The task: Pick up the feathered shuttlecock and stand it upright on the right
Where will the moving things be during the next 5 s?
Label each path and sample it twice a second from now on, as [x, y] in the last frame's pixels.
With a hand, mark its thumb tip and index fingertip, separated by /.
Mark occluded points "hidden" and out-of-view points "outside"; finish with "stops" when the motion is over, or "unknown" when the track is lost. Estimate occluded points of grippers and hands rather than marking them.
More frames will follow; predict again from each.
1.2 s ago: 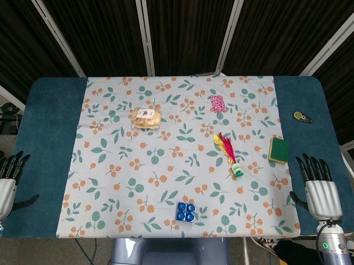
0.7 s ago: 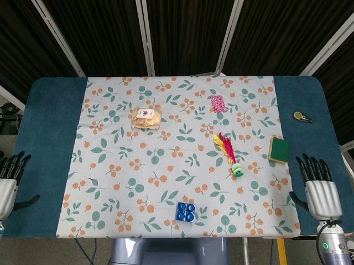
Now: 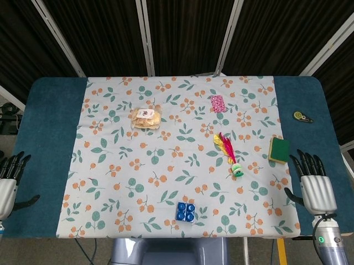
feathered shuttlecock: [228, 153] [228, 153] [228, 153] [228, 153] [228, 153] [228, 153] [228, 153] [228, 153] [227, 152] [223, 148] [219, 135]
right robot hand: [285, 188]/[290, 155] [253, 161]/[257, 136] [233, 152]/[237, 133] [223, 146]/[228, 131] [223, 148]/[227, 135] [223, 146]/[226, 138] [223, 142]/[225, 139] [223, 142]/[225, 140] [222, 142]/[224, 140] [220, 139]/[222, 137] [222, 132]/[224, 130]

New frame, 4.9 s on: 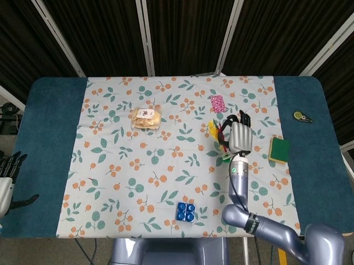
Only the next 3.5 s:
feathered shuttlecock: [219, 139] [238, 143] [247, 145] [247, 145] [250, 149] [254, 151] [257, 155] [259, 161]
right robot hand: [220, 132]/[221, 130] [239, 138]/[240, 135] [250, 143]/[253, 141] [254, 145]/[256, 143] [256, 147]/[259, 144] [261, 146]/[262, 142] [275, 147]/[277, 136] [296, 147]/[309, 124]

